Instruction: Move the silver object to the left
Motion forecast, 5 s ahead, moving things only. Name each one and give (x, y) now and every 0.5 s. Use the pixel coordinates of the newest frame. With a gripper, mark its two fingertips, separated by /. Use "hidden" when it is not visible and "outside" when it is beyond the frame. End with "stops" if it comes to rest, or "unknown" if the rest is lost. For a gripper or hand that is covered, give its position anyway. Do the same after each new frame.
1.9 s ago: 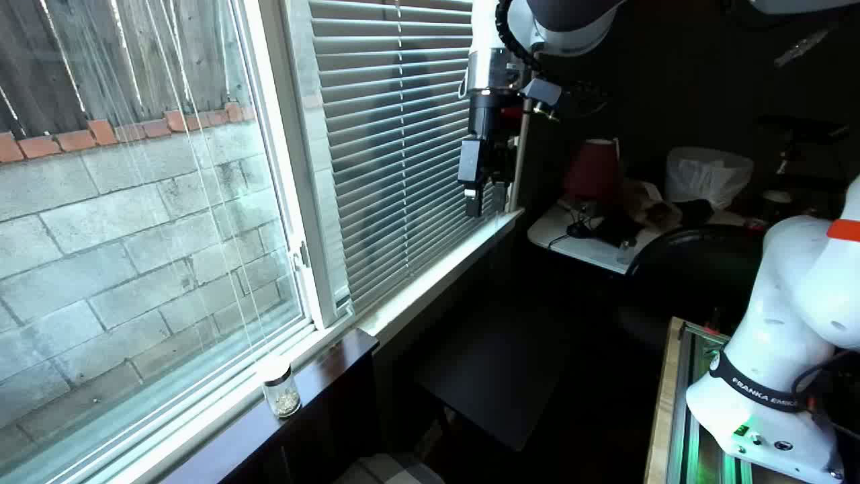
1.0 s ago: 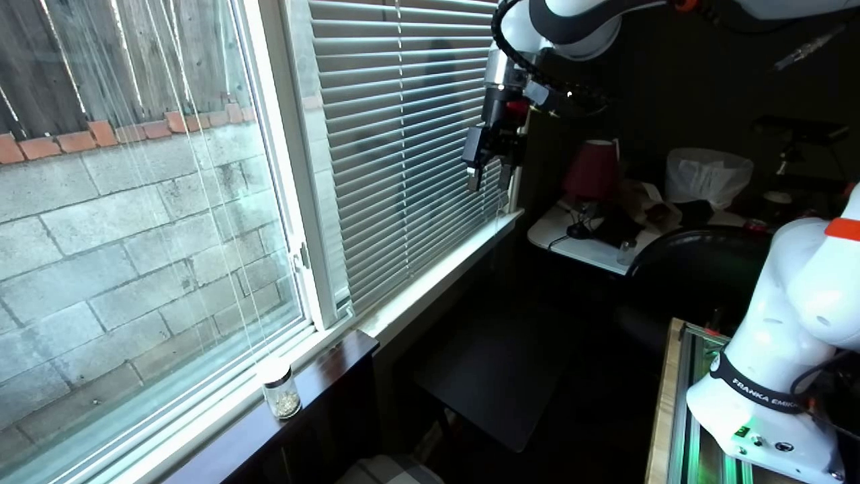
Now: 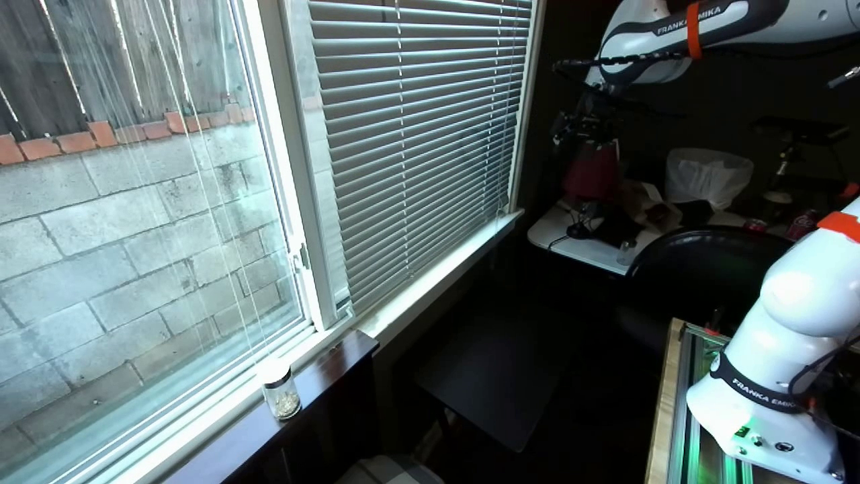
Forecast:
gripper: (587, 155)/(556, 152) (617, 171)/(585, 168) (619, 198)/(590, 191) (643, 208)/(617, 198) (642, 207)/(617, 197) (638, 218)/(617, 206) (633, 232)/(617, 220) (635, 240)/(621, 227) (636, 248)/(625, 237) (633, 246)/(627, 240) (635, 233)/(626, 228)

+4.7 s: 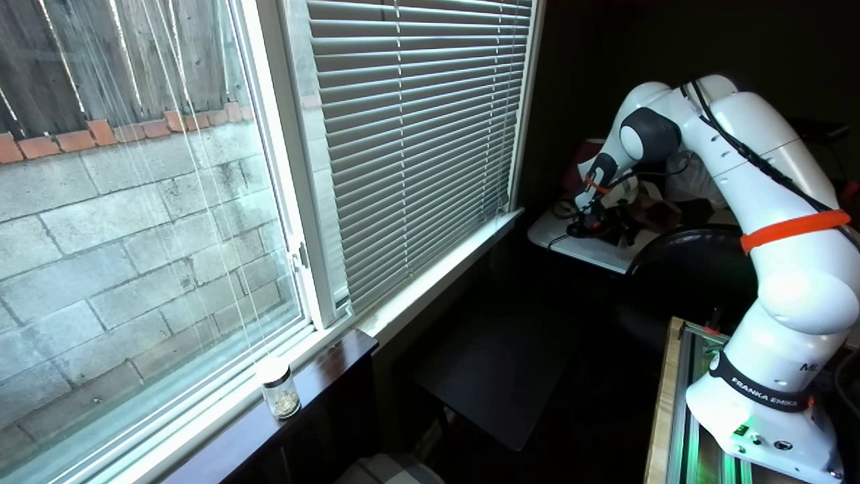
small silver shaker: (626, 251) (626, 250) (626, 249) (623, 249) (616, 251) (593, 263) (554, 284) (514, 305) (504, 312) (491, 320) (476, 330)
gripper: (633, 243)/(626, 237) (638, 229)/(626, 225) (641, 238)/(625, 235) (629, 243)/(613, 242) (628, 243)/(612, 243) (592, 250)/(577, 253) (547, 278)/(536, 287) (510, 297)/(502, 309) (508, 298)/(501, 311) (490, 309)/(485, 323) (480, 321)/(475, 337)

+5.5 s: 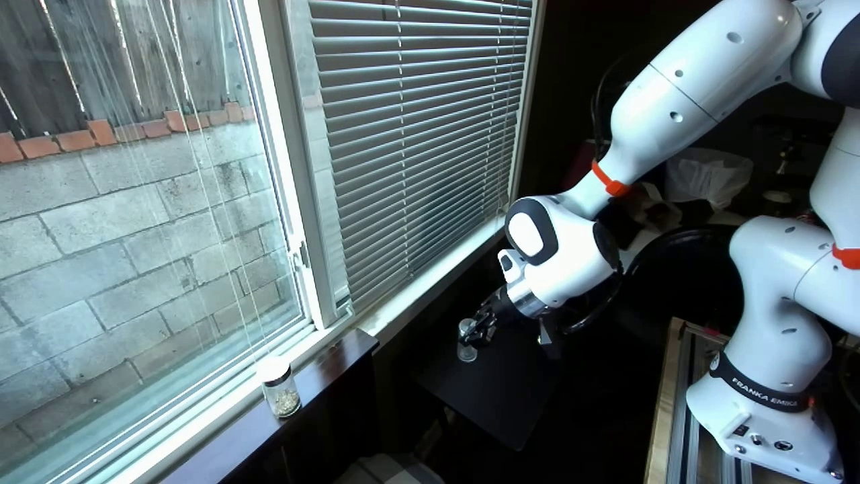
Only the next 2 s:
small silver shaker: (468, 340) (449, 345) stops
gripper: (468, 328)/(463, 344) (450, 333)/(442, 348) (442, 334)/(434, 347) (445, 333)/(435, 351) (467, 333)/(455, 355)

